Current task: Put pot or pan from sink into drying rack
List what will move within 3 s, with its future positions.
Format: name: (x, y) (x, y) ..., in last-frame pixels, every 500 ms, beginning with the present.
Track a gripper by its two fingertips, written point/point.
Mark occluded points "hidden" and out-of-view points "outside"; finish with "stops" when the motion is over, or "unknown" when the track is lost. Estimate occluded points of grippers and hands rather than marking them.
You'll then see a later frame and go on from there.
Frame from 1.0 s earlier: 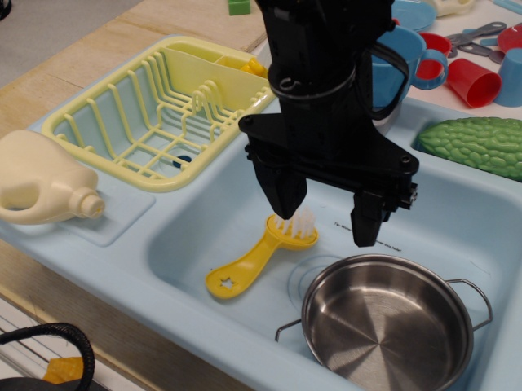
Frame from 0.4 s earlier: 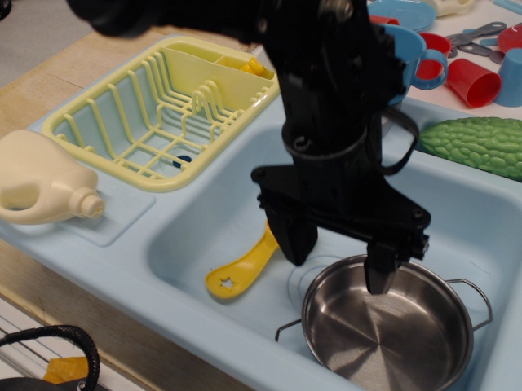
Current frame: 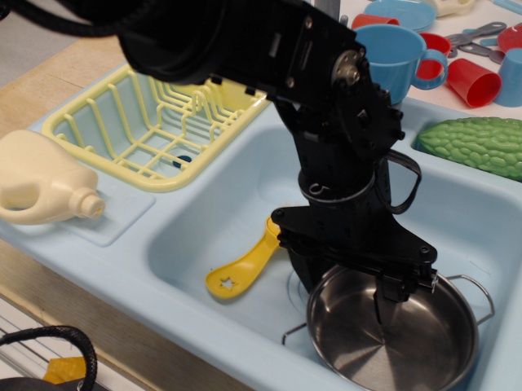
stainless steel pot: (392, 327) (389, 283) (387, 240) (296, 155) (202, 99) (158, 62) (153, 71)
black robot gripper: (316, 299)/(386, 327) (312, 268)/(352, 281) (308, 237)/(319, 235) (229, 159)/(239, 155) (143, 99)/(153, 95) (112, 67)/(122, 64) (112, 79)/(122, 76)

